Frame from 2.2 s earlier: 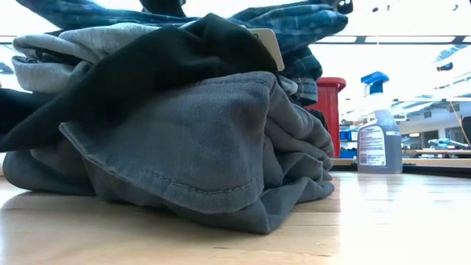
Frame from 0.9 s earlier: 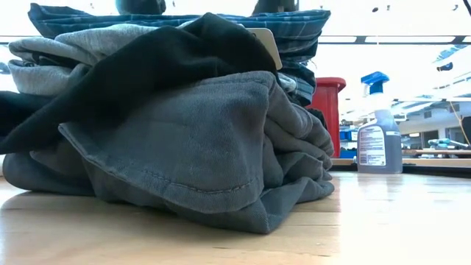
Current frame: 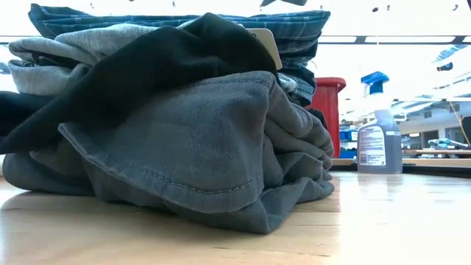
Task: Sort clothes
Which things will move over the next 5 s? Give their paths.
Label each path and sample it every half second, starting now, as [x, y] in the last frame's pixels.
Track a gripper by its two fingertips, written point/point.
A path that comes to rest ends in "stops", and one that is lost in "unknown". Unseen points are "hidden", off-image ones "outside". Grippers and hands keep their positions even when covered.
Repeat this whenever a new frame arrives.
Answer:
left gripper: outside outside [118, 35]/[140, 35] [99, 44]/[125, 44] [99, 52]/[125, 52] [99, 52]/[125, 52] [99, 52]/[125, 52] [116, 41]/[133, 45] [175, 7]/[150, 29] [174, 3]/[148, 23] [169, 18]/[149, 30]
right gripper: [261, 6]/[291, 4] [262, 25]/[287, 27] [261, 35]/[287, 35] [261, 44]/[287, 44] [261, 44]/[287, 44] [261, 46]/[287, 46] [261, 46]/[287, 46] [246, 38]/[272, 42] [200, 12]/[227, 29] [204, 8]/[224, 23] [218, 12]/[233, 23]

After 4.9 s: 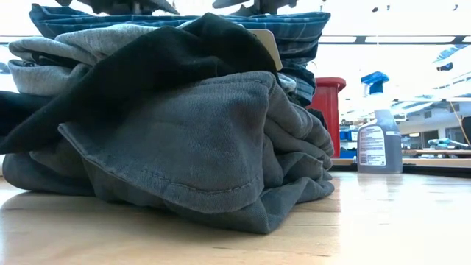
folded blue plaid garment: [183, 38] [184, 38] [190, 49] [191, 49] [191, 49] [187, 50] [193, 52] [191, 50] [191, 50] [194, 52] [198, 54]
left gripper: [180, 14]/[151, 28] [125, 34]/[142, 37] [99, 52]/[131, 52] [113, 36]/[135, 36] [121, 39]/[148, 39] [105, 51]/[138, 51] [89, 44]/[116, 44] [113, 32]/[131, 32] [147, 35]/[166, 35] [102, 48]/[127, 46] [57, 60]/[89, 57]
right gripper: [213, 6]/[224, 19] [241, 35]/[267, 37] [270, 61]/[297, 61] [264, 50]/[284, 50] [244, 46]/[265, 46] [253, 59]/[279, 59] [264, 62]/[288, 62] [256, 45]/[275, 45] [232, 43]/[250, 43] [250, 57]/[272, 57] [269, 71]/[294, 71]

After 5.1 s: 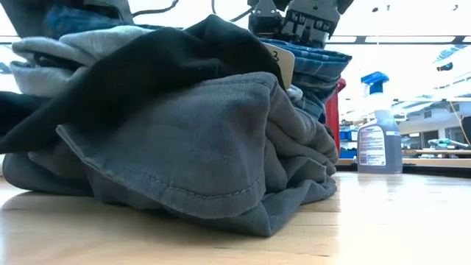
folded blue plaid garment: [199, 54] [197, 53] [197, 53] [195, 56] [193, 63] [192, 65] [192, 62] stops
left gripper: [48, 63]/[81, 59] [107, 40]/[124, 40] [125, 38]/[146, 38] [107, 43]/[128, 42] [79, 47]/[96, 46] [65, 49]/[81, 47] [79, 47]/[99, 45] [77, 55]/[101, 52] [79, 64]/[105, 60] [81, 65]/[107, 60] [84, 65]/[110, 60]
right gripper: [272, 74]/[298, 74] [287, 57]/[303, 57] [232, 46]/[254, 46] [274, 50]/[287, 51] [295, 79]/[311, 79] [285, 72]/[311, 77] [229, 36]/[278, 54] [217, 37]/[260, 50] [204, 48]/[234, 57] [188, 48]/[214, 59] [182, 48]/[208, 59]

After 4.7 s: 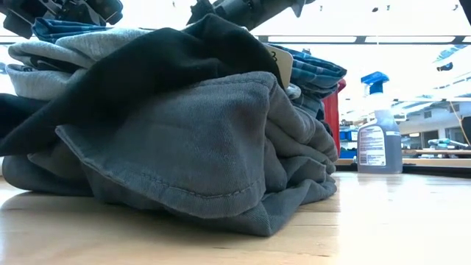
folded blue plaid garment: [191, 61] [191, 61] [191, 61] [191, 61] [191, 61] [191, 61] [188, 65] [194, 70] [203, 67] [198, 64] [191, 60]
left gripper: [81, 65]/[107, 60] [87, 65]/[113, 60] [103, 52]/[140, 44] [129, 40]/[147, 35] [137, 15]/[115, 35] [99, 39]/[108, 44] [64, 65]/[93, 59] [32, 76]/[65, 68] [55, 66]/[82, 58] [60, 60]/[90, 55] [60, 53]/[92, 49]
right gripper: [184, 48]/[210, 59] [180, 48]/[206, 59] [158, 3]/[202, 40] outside [177, 10]/[217, 40] [176, 24]/[215, 48] [223, 57]/[255, 65] [257, 78]/[283, 79] [264, 81]/[290, 81] stops

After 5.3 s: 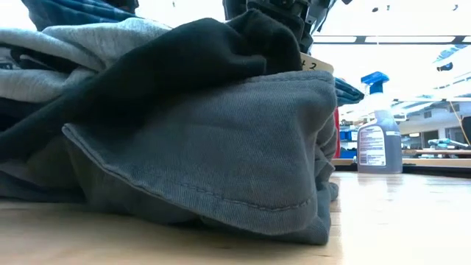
stack of gray and black clothes: [166, 127] [166, 127] [166, 127] [166, 127] [168, 128] [173, 129] stops
left gripper: [63, 44]/[92, 40] [63, 29]/[89, 25] [69, 19]/[95, 16] [71, 19]/[99, 15] [59, 42]/[92, 38] [43, 71]/[76, 67] [67, 53]/[94, 50] [89, 43]/[110, 41] [83, 46]/[105, 44] [48, 59]/[77, 55] [41, 63]/[70, 59]
right gripper: [263, 81]/[289, 81] [265, 80]/[290, 80] [231, 47]/[261, 57] [193, 17]/[226, 37] [208, 36]/[240, 49] [276, 67]/[303, 67] [272, 36]/[294, 30] [255, 27]/[275, 24] [237, 34]/[259, 35] [217, 52]/[247, 55] [220, 56]/[249, 59]

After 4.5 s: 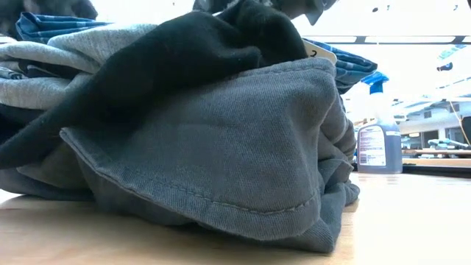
folded blue plaid garment: [196, 55] [196, 55] [196, 55] [196, 55] [196, 55] [196, 55] [237, 56] [264, 54] [282, 51] stops
stack of gray and black clothes: [177, 128] [177, 128] [177, 128] [177, 128] [177, 128] [177, 128] [204, 127] [234, 127] [266, 127] [272, 127] [272, 127]
left gripper: [48, 59]/[77, 55] [41, 63]/[70, 59] [34, 67]/[63, 64] [61, 51]/[69, 58] [138, 4]/[96, 37] [103, 38]/[125, 35] [77, 66]/[101, 60] [70, 74]/[96, 66] [76, 67]/[102, 60] [82, 53]/[106, 45] [88, 36]/[109, 29]
right gripper: [217, 52]/[247, 55] [220, 56]/[249, 59] [223, 60]/[252, 64] [205, 51]/[240, 61] [158, 21]/[206, 48] [235, 55]/[265, 57] [288, 68]/[315, 69] [326, 70]/[353, 70] [355, 64]/[384, 64] outside outside

